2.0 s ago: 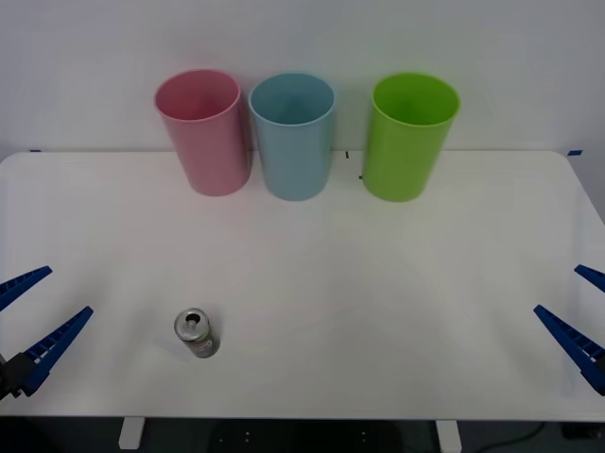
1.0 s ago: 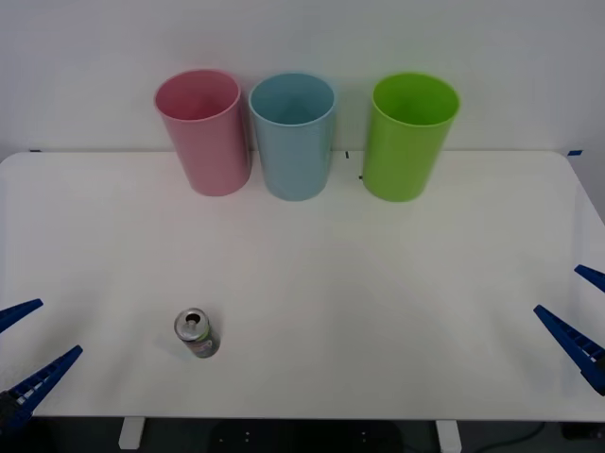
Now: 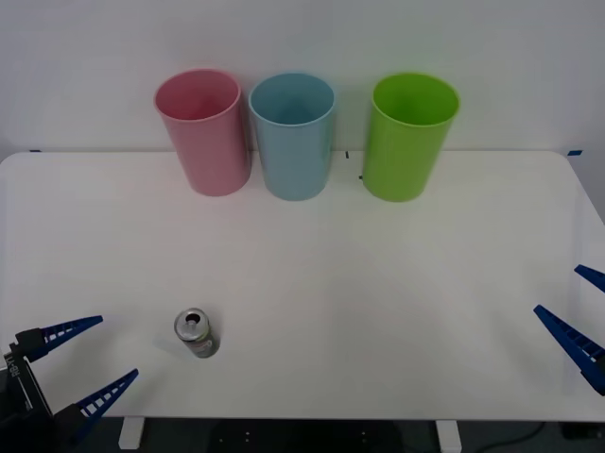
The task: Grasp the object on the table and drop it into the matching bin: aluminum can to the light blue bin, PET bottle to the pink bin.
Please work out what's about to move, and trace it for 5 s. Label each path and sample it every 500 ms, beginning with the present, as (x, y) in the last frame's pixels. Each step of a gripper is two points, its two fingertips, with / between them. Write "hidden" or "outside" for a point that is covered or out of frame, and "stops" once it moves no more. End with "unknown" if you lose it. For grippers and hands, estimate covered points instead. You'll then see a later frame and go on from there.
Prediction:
black aluminum can: (197, 333) (197, 333) (197, 333) (197, 333) (197, 333) (197, 333) (197, 334) (196, 328) (194, 316) (173, 281) (160, 224)
robot's left gripper: (133, 372)/(100, 322) (159, 365)/(127, 318) (189, 358)/(156, 314) (206, 358)/(174, 313) (221, 353)/(190, 308) (228, 351)/(197, 307) (219, 340)/(203, 318) (212, 330)/(209, 327) (210, 317)/(207, 313) (195, 277)/(192, 273) (172, 220)/(169, 217)

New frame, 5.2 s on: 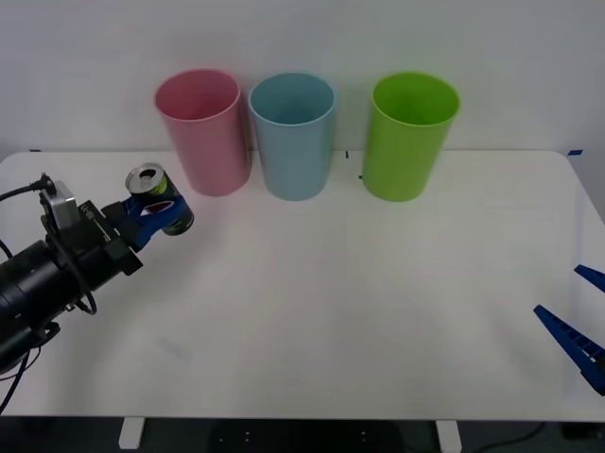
black aluminum can: (160, 199) (186, 136) (212, 73) (246, 42) (275, 19) (291, 14) (293, 13) hidden hidden hidden hidden
robot's left gripper: (179, 193)/(176, 191) (199, 127)/(196, 124) (231, 68)/(227, 66) (264, 32)/(260, 31) (287, 15)/(282, 14) (302, 13)/(298, 12) (305, 13)/(299, 11) (328, 15)/(280, 5) (331, 14)/(276, 6) (303, 28)/(253, 20) (256, 63)/(211, 53)

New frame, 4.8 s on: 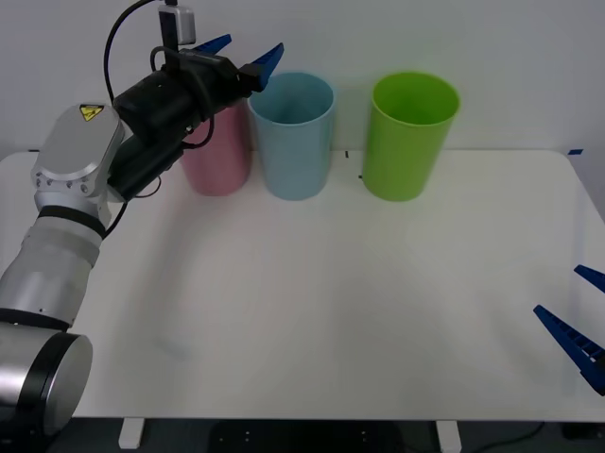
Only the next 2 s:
robot's left gripper: (277, 48)/(230, 39) (226, 91)/(183, 77) (171, 156)/(131, 127) (131, 205)/(91, 167) (112, 247)/(72, 205)

